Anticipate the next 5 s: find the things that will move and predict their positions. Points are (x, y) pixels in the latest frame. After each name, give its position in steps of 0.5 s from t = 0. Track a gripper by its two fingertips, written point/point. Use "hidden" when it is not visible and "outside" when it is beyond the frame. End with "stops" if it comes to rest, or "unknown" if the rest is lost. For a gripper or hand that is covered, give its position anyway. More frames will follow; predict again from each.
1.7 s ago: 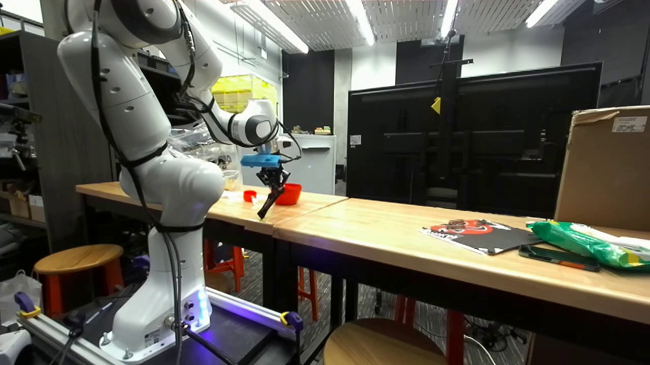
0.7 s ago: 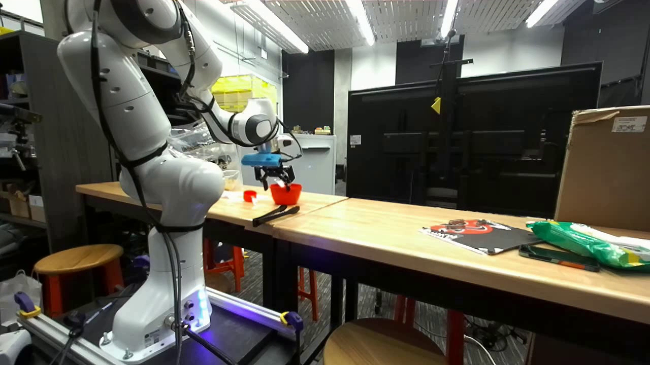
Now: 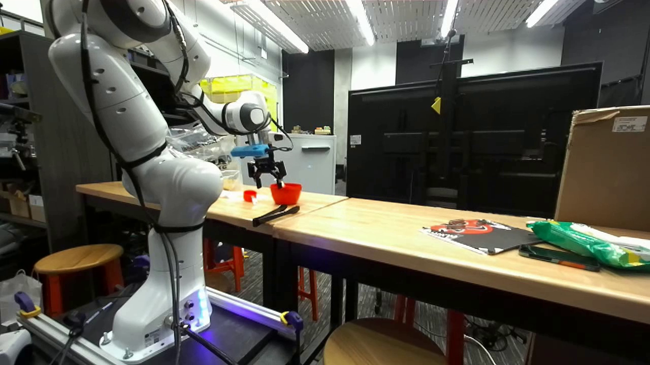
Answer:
gripper: (279, 188)/(261, 188) (271, 180)/(254, 181) (267, 177)/(251, 179) (275, 180)/(261, 180) (289, 190)/(271, 191) (294, 201)/(273, 202) (294, 199)/(273, 200) (293, 201)/(272, 202) (292, 205)/(271, 206) stops

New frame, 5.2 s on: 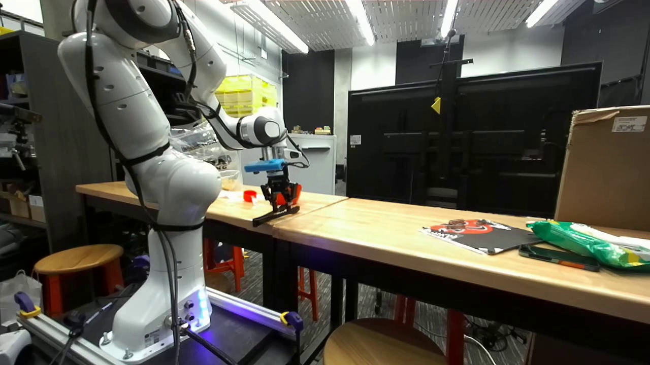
black tongs: (275, 215) (277, 216) (277, 216) (278, 213) (279, 205) (279, 195) (278, 188) stops
gripper: (289, 212)/(276, 212) (284, 213)/(283, 213) (284, 213)/(283, 213) (284, 211)/(284, 211) (285, 202)/(285, 202) (285, 191)/(285, 191) (283, 182)/(283, 182) stops

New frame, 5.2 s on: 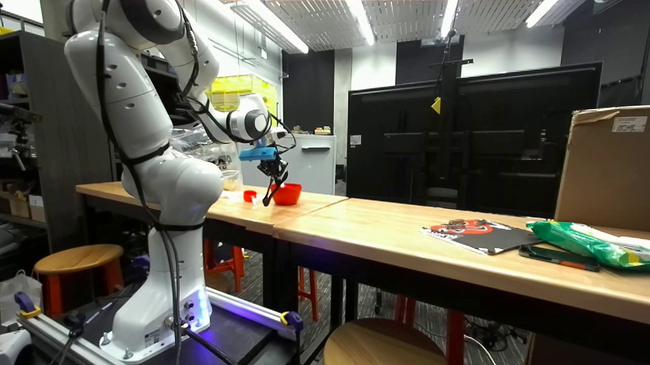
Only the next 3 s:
black tongs: (274, 191) (275, 193) (277, 203) (278, 211) stops
gripper: (279, 184)/(279, 184) (280, 186)/(280, 186) (285, 186)/(276, 186) (289, 184)/(271, 184) (289, 191)/(270, 191) (281, 200)/(261, 200) (276, 195)/(257, 195)

